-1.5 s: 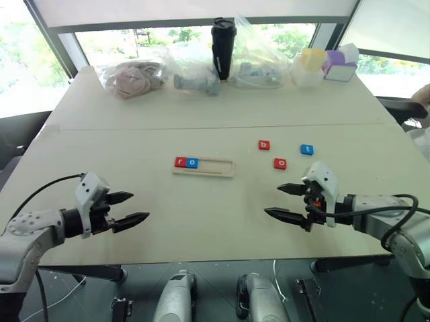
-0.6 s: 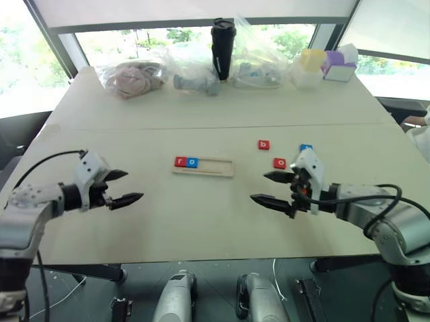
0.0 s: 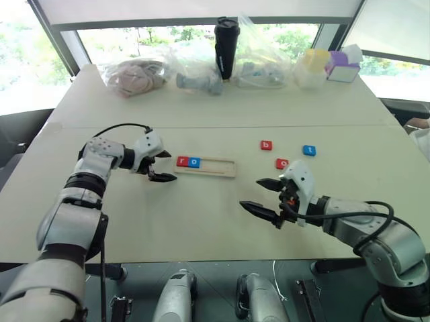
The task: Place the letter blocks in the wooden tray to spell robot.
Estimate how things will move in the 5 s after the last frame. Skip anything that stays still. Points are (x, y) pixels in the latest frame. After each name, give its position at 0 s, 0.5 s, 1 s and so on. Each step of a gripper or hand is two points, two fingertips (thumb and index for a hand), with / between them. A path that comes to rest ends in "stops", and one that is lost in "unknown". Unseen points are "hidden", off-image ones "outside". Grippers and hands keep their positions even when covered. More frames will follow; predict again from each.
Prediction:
wooden tray: (205, 167) (211, 169) (218, 170) (222, 171) (223, 170) (223, 169) (225, 174) (233, 187) (234, 190) (234, 190) (230, 189)
red letter r block: (182, 162) (189, 162) (196, 163) (201, 163) (201, 163) (201, 164) (202, 168) (209, 180) (210, 186) stops
blue letter o block: (194, 162) (201, 163) (208, 164) (212, 165) (213, 165) (213, 164) (214, 169) (222, 182) (223, 186) stops
left gripper: (172, 156)/(177, 178) (178, 160)/(182, 180) (184, 164)/(186, 181) (188, 163)/(190, 184) (195, 161)/(197, 181) (202, 160)/(203, 178) (207, 164)/(207, 181) (215, 175)/(214, 194) (216, 178)/(216, 200) (216, 175)/(216, 204) (184, 128)/(198, 153)
right gripper: (256, 181)/(239, 202) (260, 181)/(242, 201) (264, 182)/(244, 201) (266, 182)/(246, 200) (268, 184)/(247, 201) (270, 186)/(248, 203) (273, 186)/(250, 201) (280, 183)/(257, 197) (280, 181)/(257, 195) (279, 181)/(257, 195) (281, 151)/(258, 164)

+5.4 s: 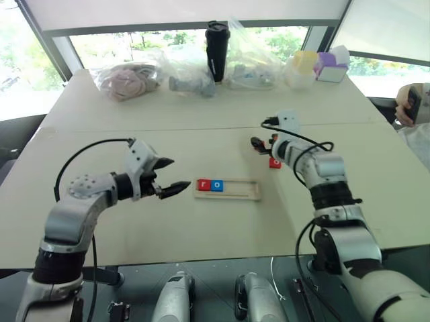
red letter b block: (259, 144) (256, 144) (290, 142) (298, 164) (293, 184) (291, 198) (292, 198) (293, 197) (277, 192) (236, 180) (229, 184)
left gripper: (175, 161)/(191, 182) (176, 165)/(192, 188) (177, 168)/(193, 192) (179, 171)/(193, 195) (176, 170)/(190, 194) (174, 171)/(186, 196) (172, 177)/(181, 203) (169, 182)/(177, 210) (169, 184)/(175, 212) (171, 183)/(177, 212) (174, 183)/(182, 211)
right gripper: (275, 134)/(252, 138) (263, 141)/(247, 143) (297, 138)/(282, 140) (307, 159)/(289, 163) (302, 173)/(281, 180) (305, 174)/(282, 187) (302, 182)/(287, 194) (299, 189)/(292, 202) (282, 187)/(278, 200) (241, 174)/(238, 188) (232, 177)/(230, 191)
human hand: (411, 97)/(411, 108) (408, 96)/(406, 107) (407, 95)/(406, 105) (405, 94)/(404, 103) (405, 93)/(404, 102) (407, 92)/(406, 102) (409, 94)/(408, 104) (410, 95)/(410, 105) (418, 100)/(409, 104) stops

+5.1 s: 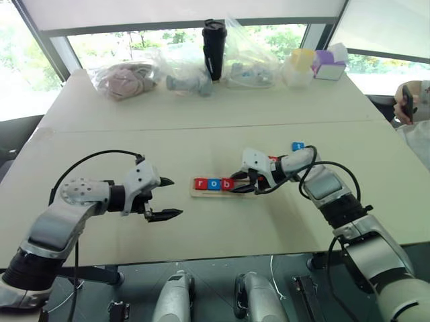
red letter o block: (272, 161) (271, 161) (271, 161) hidden (272, 162) (269, 160) (270, 160) (282, 163) (284, 175) (287, 188) (286, 194)
black smartphone: (408, 103) (407, 103) (405, 103) (406, 103) (408, 103) (404, 101) (396, 85) (380, 66) hidden hidden hidden
left gripper: (175, 183)/(183, 211) (175, 180)/(185, 209) (178, 178)/(188, 205) (177, 177)/(187, 205) (177, 174)/(188, 201) (181, 171)/(192, 198) (180, 176)/(191, 203) (181, 176)/(192, 203) (181, 178)/(190, 205) (181, 180)/(189, 207) (179, 183)/(186, 212)
right gripper: (230, 177)/(228, 191) (226, 177)/(225, 191) (225, 176)/(224, 191) (223, 166)/(221, 191) (250, 116)/(235, 136) (289, 140)/(264, 152) (278, 154)/(257, 160) (290, 160)/(276, 164) (296, 167)/(280, 177) (301, 173)/(284, 190) (301, 176)/(286, 199)
human hand: (415, 99)/(406, 103) (415, 99)/(405, 103) (413, 97)/(403, 103) (414, 97)/(404, 103) (415, 98)/(406, 103) (411, 96)/(401, 101) (398, 82)/(386, 85) (388, 71)/(376, 80) (390, 87)/(380, 95) (391, 103)/(385, 110) (389, 112)/(385, 118)

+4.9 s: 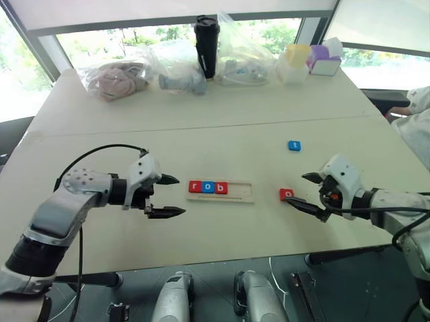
red letter o block: (286, 195) (287, 193) (289, 192) (290, 192) (290, 192) (289, 191) (284, 189) (257, 178) (241, 182) (237, 184) (238, 186)
right gripper: (301, 176)/(284, 199) (298, 179)/(288, 200) (293, 185)/(287, 196) (290, 187)/(288, 194) (291, 182)/(286, 201) (291, 180)/(285, 202) (286, 183)/(282, 196) (258, 171)/(255, 185) (242, 175)/(240, 190) (238, 178)/(236, 191) (238, 173)/(236, 197)
human hand: (389, 111)/(386, 117) (389, 102)/(385, 108) (392, 79)/(385, 84) (414, 62)/(408, 64) (414, 63)/(406, 60) (414, 62)/(406, 58) (417, 64)/(406, 59) (419, 80)/(395, 71) (424, 79)/(398, 73) (426, 75)/(401, 69) (425, 74)/(401, 70)

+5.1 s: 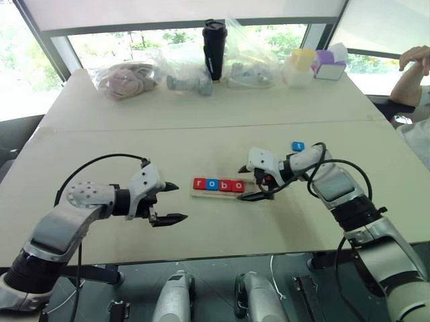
blue letter t block: (298, 146) hidden (296, 145) (293, 145) (292, 144) (299, 175) (288, 184) (289, 185) (289, 185) (289, 185) (265, 178)
right gripper: (238, 172)/(236, 198) (258, 150)/(249, 174) (299, 127)/(275, 135) (300, 141)/(284, 145) (298, 142)/(285, 145) (307, 172)/(292, 176) (296, 178)/(277, 180) (299, 176)/(281, 181) (295, 178)/(283, 186) (292, 180)/(284, 191) (265, 171)/(261, 184)
human hand: (425, 74)/(401, 70) (427, 75)/(403, 70) (423, 73)/(398, 68) (418, 58)/(410, 54) (421, 80)/(384, 69) (418, 77)/(382, 68) (422, 76)/(385, 68) (421, 69)/(394, 66) (417, 69)/(400, 67) (415, 68)/(406, 67) (418, 58)/(407, 57)

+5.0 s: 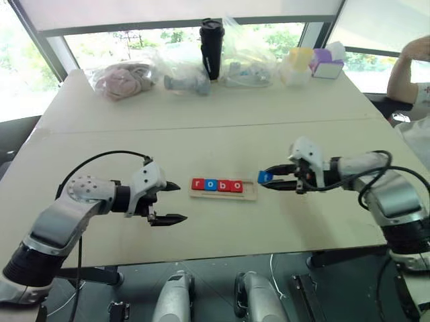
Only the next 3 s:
blue letter t block: (265, 178) (250, 184) stops
right gripper: (265, 171)/(261, 184) (249, 177)/(247, 191) (249, 178)/(247, 192) (251, 171)/(248, 198) (264, 164)/(258, 189) (259, 162)/(253, 187) (261, 160)/(255, 185)
human hand: (418, 58)/(407, 57) (427, 69)/(422, 66) (427, 70)/(421, 67) stops

